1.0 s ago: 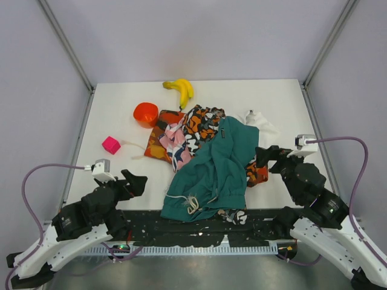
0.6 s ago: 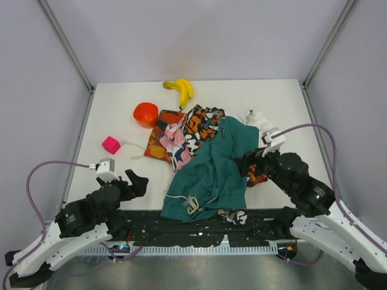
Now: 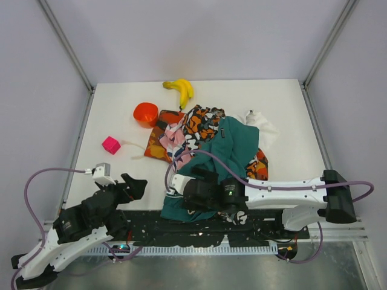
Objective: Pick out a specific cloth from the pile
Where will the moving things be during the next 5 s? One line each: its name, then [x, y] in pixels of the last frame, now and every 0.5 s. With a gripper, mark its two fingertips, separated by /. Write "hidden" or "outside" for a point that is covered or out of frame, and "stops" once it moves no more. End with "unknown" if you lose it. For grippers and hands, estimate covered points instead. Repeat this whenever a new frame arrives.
teal drawstring shorts: [213, 173] [213, 173] [212, 172] [208, 159] [228, 147] [249, 147] [250, 149] [249, 149] [250, 150] [251, 150] [240, 149]
plain orange shorts: [215, 159] [215, 159] [215, 159] [215, 159] [212, 159] [211, 158] [212, 158] [213, 157] [208, 155] [143, 139] [93, 139]
orange, black and white camouflage cloth: [223, 156] [223, 156] [223, 156] [222, 149] [224, 149] [231, 151] [232, 150] [232, 150] [232, 150] [231, 150] [225, 150]
rust and brown patterned cloth: [164, 136] [164, 136] [164, 135] [166, 127] [213, 107] [258, 104] [262, 107] [262, 108] [262, 108] [263, 108] [256, 108]
pink and navy patterned cloth: [177, 144] [177, 144] [175, 141] [183, 116] [250, 111] [292, 127] [289, 130] stops
left gripper: [123, 175]/[147, 181] [124, 174]/[147, 182] [124, 174]/[147, 182] [121, 175]/[145, 183] [121, 174]/[144, 181] [143, 162]/[162, 174] [184, 145]/[194, 165] [208, 140]/[213, 158] [184, 138]/[187, 146] [99, 104]/[103, 119] [87, 97]/[89, 115]
right gripper: [195, 170]/[216, 175] [169, 163]/[181, 154] [158, 152]/[168, 146] [177, 133]/[186, 126] [235, 117]/[245, 114] [266, 121]/[280, 119] [263, 125]/[275, 122] [263, 125]/[276, 122] [264, 125]/[276, 122] [263, 125]/[276, 122] [240, 134]/[253, 128]

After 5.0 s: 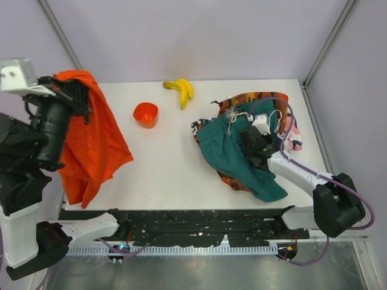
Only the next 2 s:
teal drawstring shorts: [241, 149] [233, 147] [228, 144] stops
plain orange shorts: [91, 139] [157, 145] [163, 173] [139, 175] [142, 184]
pink and navy patterned cloth: [290, 133] [282, 133] [280, 132] stops
left gripper: [86, 97]/[88, 115] [116, 109]/[119, 125] [126, 147]/[130, 161] [104, 146]/[112, 160] [155, 160]/[160, 181]
right gripper: [241, 134]/[254, 127] [222, 137]/[240, 130] [244, 132]/[280, 123] [260, 150]/[283, 121] [257, 157]/[280, 131]

